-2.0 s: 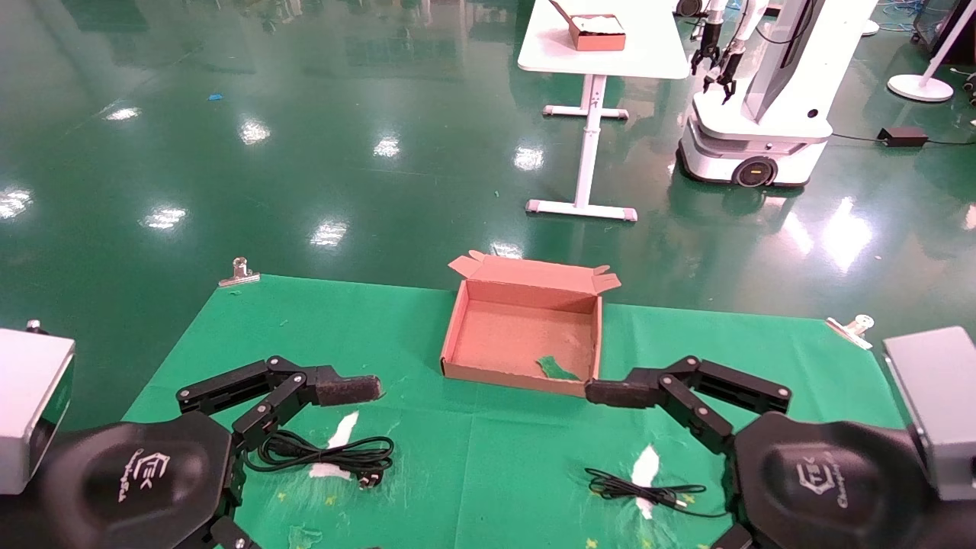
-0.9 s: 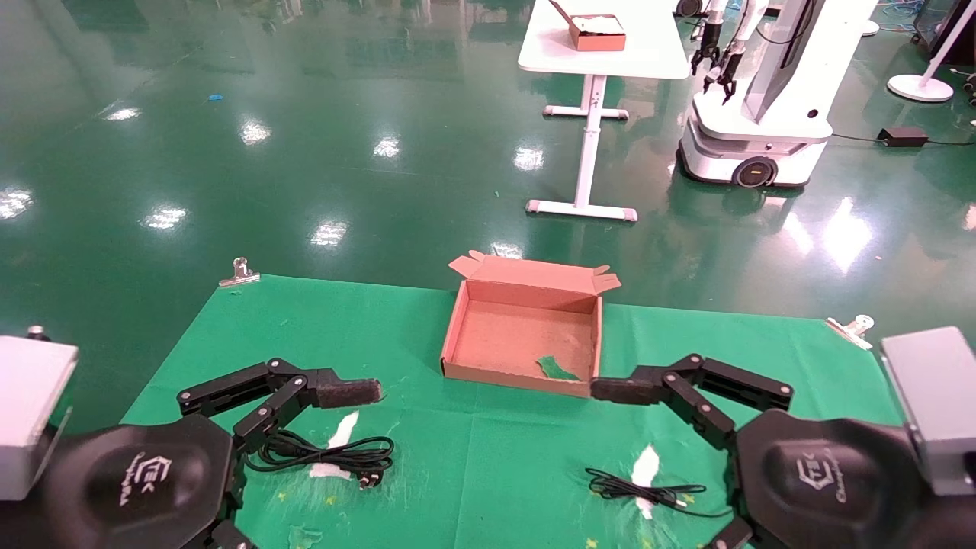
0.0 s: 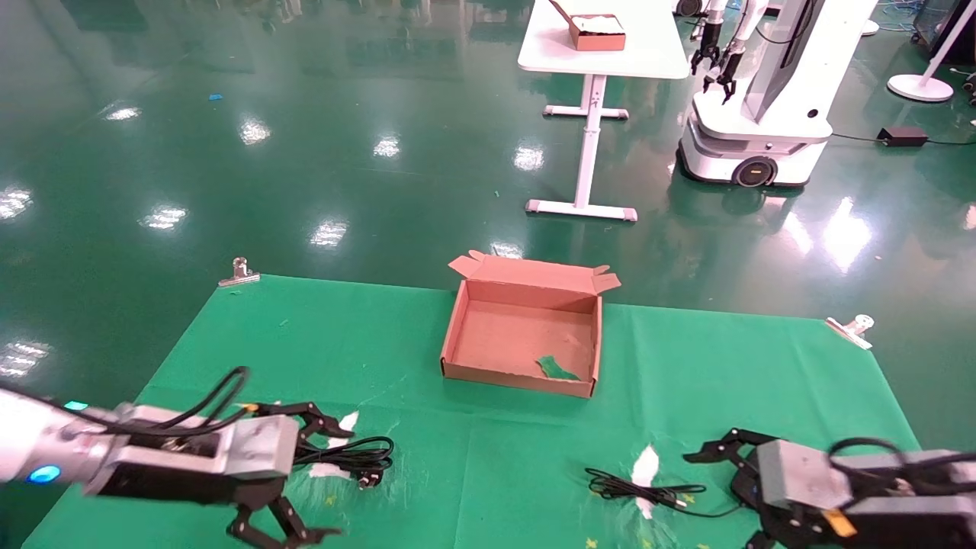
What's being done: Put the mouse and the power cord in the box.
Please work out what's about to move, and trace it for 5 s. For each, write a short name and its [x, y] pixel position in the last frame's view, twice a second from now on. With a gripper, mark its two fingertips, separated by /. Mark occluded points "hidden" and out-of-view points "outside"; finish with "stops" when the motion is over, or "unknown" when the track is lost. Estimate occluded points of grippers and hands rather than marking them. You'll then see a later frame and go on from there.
black coiled power cord: [320, 456] [320, 456] [320, 456] [320, 456] [320, 456] [322, 454] [319, 429] [355, 307] [414, 184] [423, 202] [476, 254]
black wired mouse: [747, 488] [747, 488] [747, 488] [747, 488] [747, 488] [747, 488] [752, 462] [685, 365] [562, 343] [534, 338] [542, 339]
robot's left gripper: [351, 511]/[359, 438] [324, 477]/[336, 417] [310, 480]/[324, 421] [310, 478]/[323, 423] [316, 471]/[325, 431] [321, 459]/[325, 443] [323, 437]/[324, 429] [369, 300]/[366, 294] [426, 176]/[422, 170] [420, 218]/[417, 210] [477, 258]/[474, 251]
robot's right gripper: [679, 531]/[678, 455] [668, 500]/[663, 436] [655, 497]/[651, 435] [654, 495]/[650, 437] [650, 486]/[647, 446] [646, 474]/[645, 458] [663, 425]/[664, 420] [659, 282]/[661, 278] [545, 287]/[546, 283] [545, 317]/[546, 314] [601, 267]/[608, 256]

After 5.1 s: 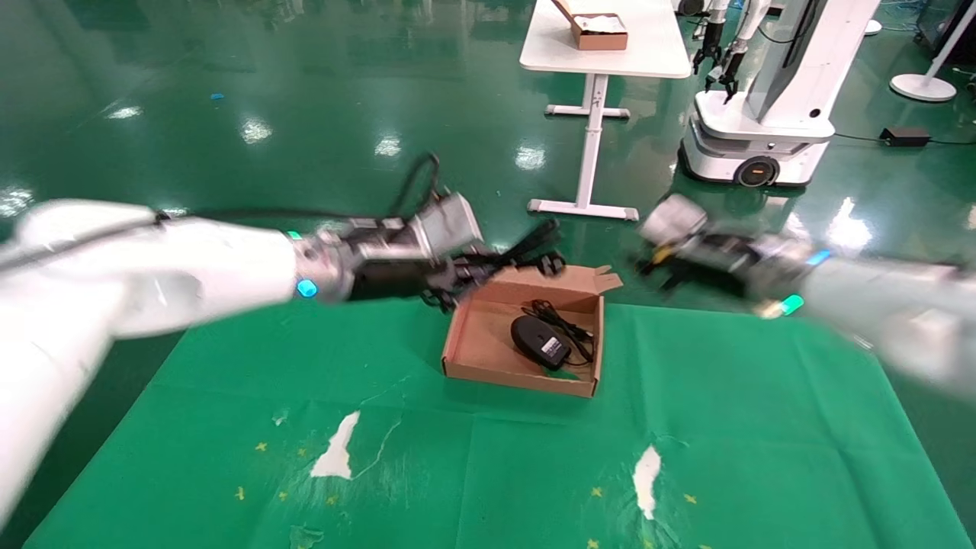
black coiled power cord: [496, 265] [534, 351] [534, 274] [523, 360] stops
robot's left gripper: [495, 275]/[492, 268] [529, 322]/[525, 316] [537, 279]/[533, 273] [538, 298]/[528, 284] [534, 339]/[511, 307] [504, 372]/[474, 319] [442, 431]/[421, 347] [368, 545]/[367, 409] outside/[364, 414] [366, 547]/[366, 411] [367, 546]/[366, 410]
robot's right gripper: [633, 236]/[643, 222] [687, 204]/[710, 160] [686, 215]/[716, 155] [681, 217]/[714, 155] [655, 232]/[691, 170] [631, 272]/[666, 204] [609, 360]/[635, 274] [595, 520]/[603, 390] [595, 538]/[602, 401] [595, 525]/[603, 393] [596, 521]/[604, 390]

